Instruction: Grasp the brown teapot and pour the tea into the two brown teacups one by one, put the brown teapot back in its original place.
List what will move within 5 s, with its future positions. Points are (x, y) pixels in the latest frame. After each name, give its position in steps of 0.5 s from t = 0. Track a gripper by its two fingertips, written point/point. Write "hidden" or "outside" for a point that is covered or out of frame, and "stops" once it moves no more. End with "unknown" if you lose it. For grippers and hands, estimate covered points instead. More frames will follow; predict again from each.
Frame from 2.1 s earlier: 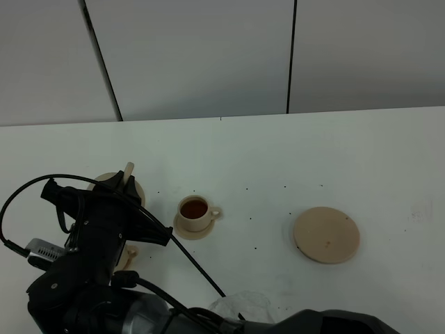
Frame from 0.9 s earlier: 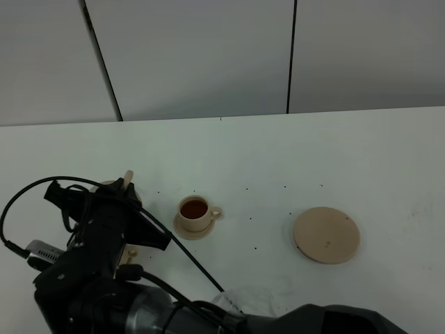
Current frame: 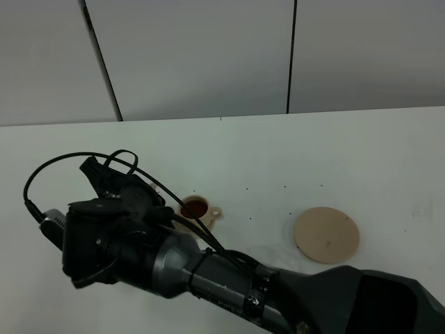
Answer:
brown teapot: (119, 220) (116, 235) (113, 237) (116, 237) (120, 235) (125, 234) (135, 238) (141, 237) (152, 246) (158, 241) (176, 229)
black robot gripper: (145, 186)/(154, 193) (143, 217)/(150, 215) (144, 233)/(148, 227) (147, 238)/(152, 231) (150, 240)/(157, 233) (155, 240)/(162, 234) (165, 244)/(172, 238) (170, 244)/(177, 238) (180, 254)/(188, 248) (187, 250)/(194, 244) (204, 241)/(213, 235)

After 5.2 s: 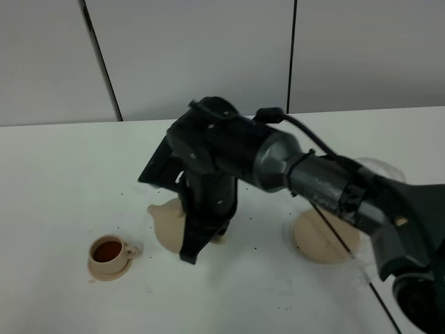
brown teapot: (181, 225) (231, 206) (280, 187) (313, 188) (337, 203) (334, 212) (328, 222) stops
black robot gripper: (210, 238)/(218, 232) (255, 223)/(264, 218) (300, 208)/(310, 203) (330, 213)/(341, 209) (350, 230)/(362, 228) (344, 238)/(356, 237) (337, 248)/(349, 246) (336, 251)/(348, 249) stops

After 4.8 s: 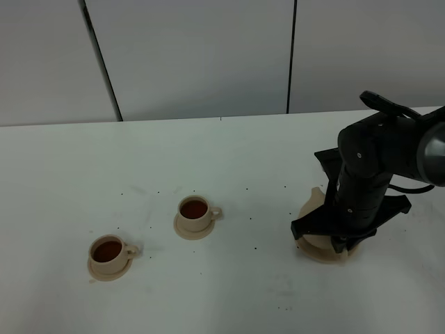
black robot gripper: (339, 252)/(350, 250) (337, 253)/(349, 251) (331, 255)/(353, 250) (327, 260)/(363, 251) (341, 251)/(384, 241) (393, 250)/(419, 240) (435, 251)/(444, 242) outside outside outside outside

